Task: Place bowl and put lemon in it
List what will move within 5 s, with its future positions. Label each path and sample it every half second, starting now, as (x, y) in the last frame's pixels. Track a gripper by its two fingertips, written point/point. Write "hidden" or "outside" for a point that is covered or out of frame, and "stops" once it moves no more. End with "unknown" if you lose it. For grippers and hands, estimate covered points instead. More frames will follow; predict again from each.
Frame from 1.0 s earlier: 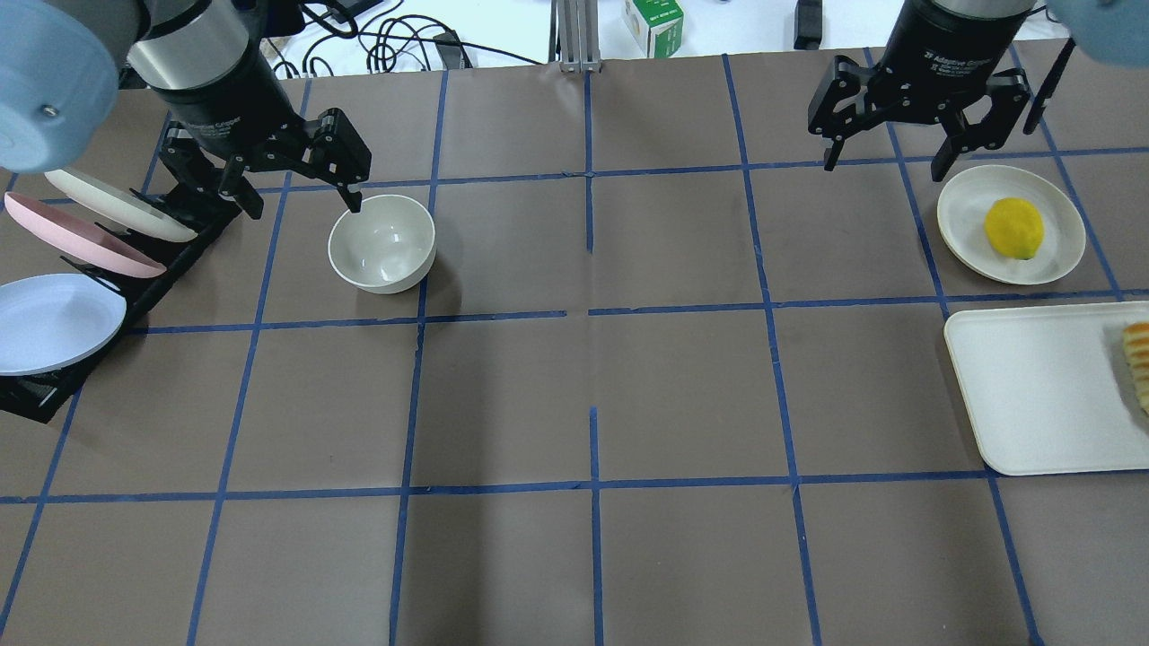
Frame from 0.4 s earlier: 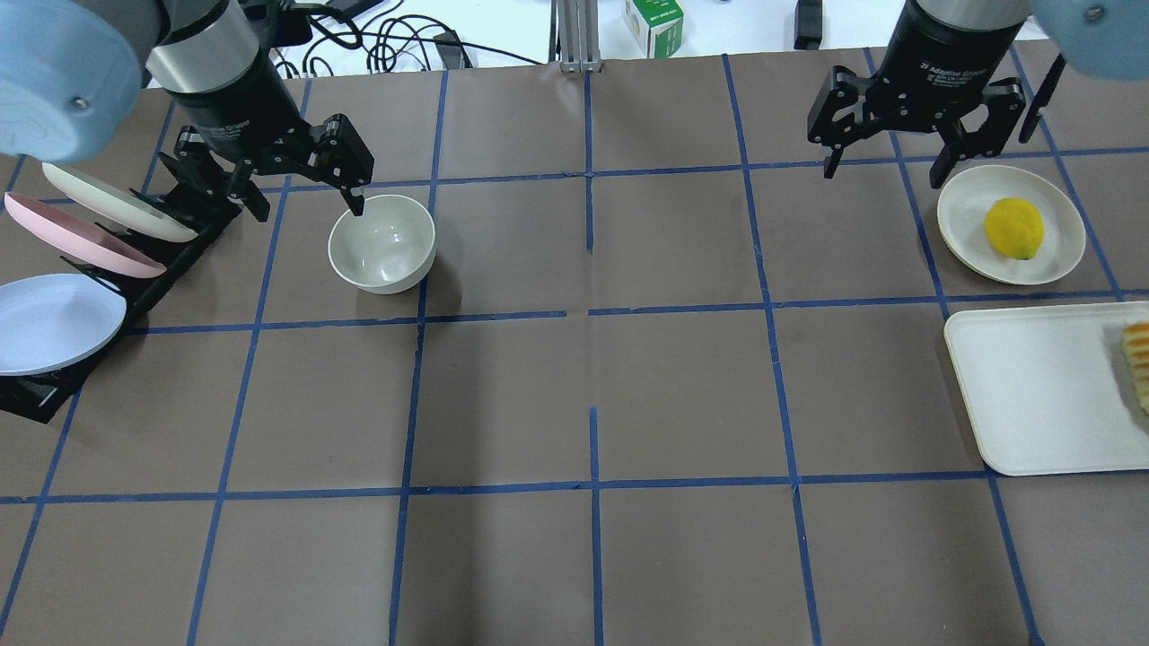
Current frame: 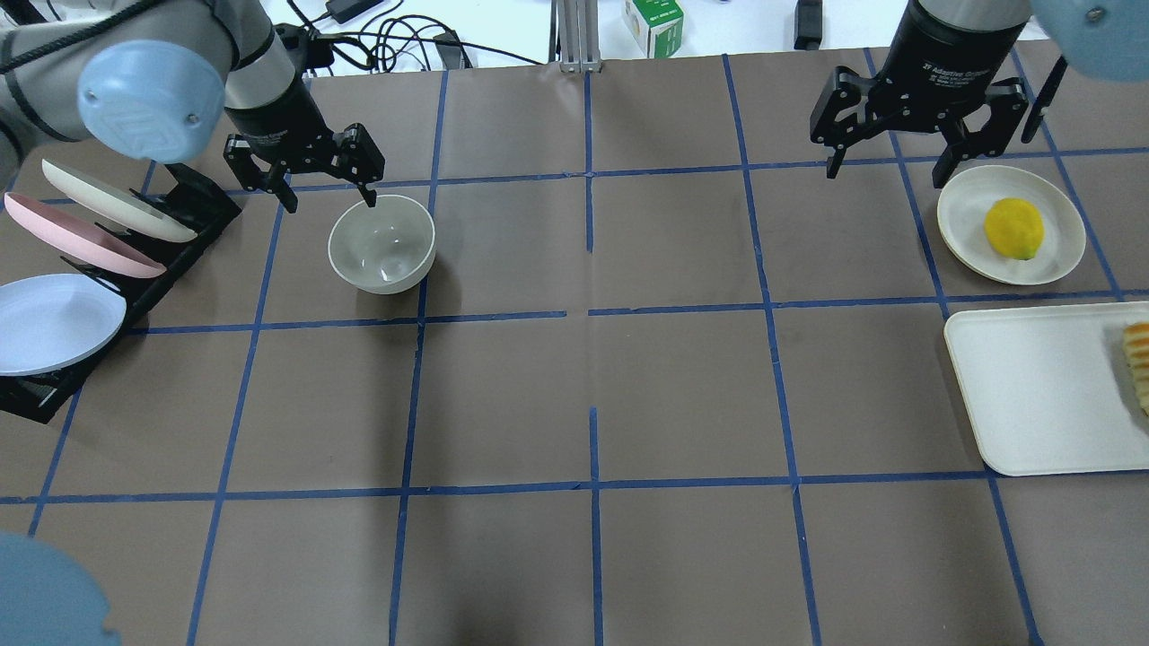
white bowl: (382, 244) (382, 244) (382, 244) (385, 244) (390, 244) (411, 243) (471, 239) (524, 246) (565, 271) (576, 280) (574, 282)
yellow lemon: (1014, 228) (1014, 228) (1014, 228) (1014, 228) (1014, 228) (1014, 228) (1014, 228) (1016, 225) (1020, 218) (952, 196) (823, 189)
robot's left gripper: (295, 207)/(368, 201) (300, 226)/(362, 221) (311, 246)/(367, 241) (320, 256)/(370, 252) (347, 260)/(353, 259) (352, 253)/(352, 253) (413, 247)/(413, 247) (510, 278)/(510, 278) (527, 293)/(527, 293) (517, 291)/(544, 283) (434, 244)/(503, 234)
robot's right gripper: (833, 173)/(930, 182) (887, 165)/(983, 172) (933, 159)/(1023, 164) (971, 159)/(1055, 163) (1011, 183)/(1087, 181) (995, 207)/(1065, 204) (978, 229)/(1043, 223) (976, 240)/(1030, 235) (990, 228)/(1036, 224) (940, 198)/(990, 196) (781, 194)/(831, 199)

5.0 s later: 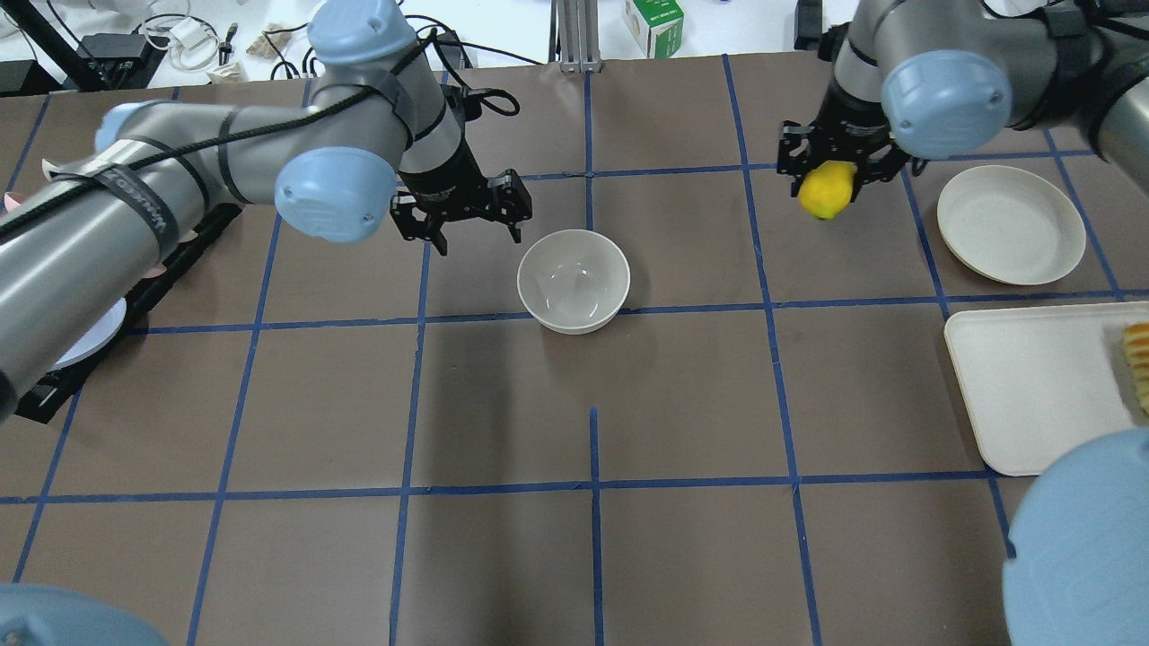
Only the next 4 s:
yellow lemon: (826, 188) (721, 206) (612, 246) (580, 265) (578, 278) (578, 285) stops
robot's left gripper: (438, 246)/(506, 234) (324, 208)/(405, 205) (259, 214)/(348, 211) (260, 224)/(348, 221) (255, 221)/(345, 217) (254, 214)/(344, 211) stops
robot's right gripper: (785, 194)/(836, 199) (658, 215)/(705, 223) (575, 251)/(621, 258) (557, 267)/(602, 274) (557, 278)/(601, 285) (558, 285)/(602, 291) (555, 269)/(619, 279) (649, 210)/(723, 216) (807, 180)/(898, 184)

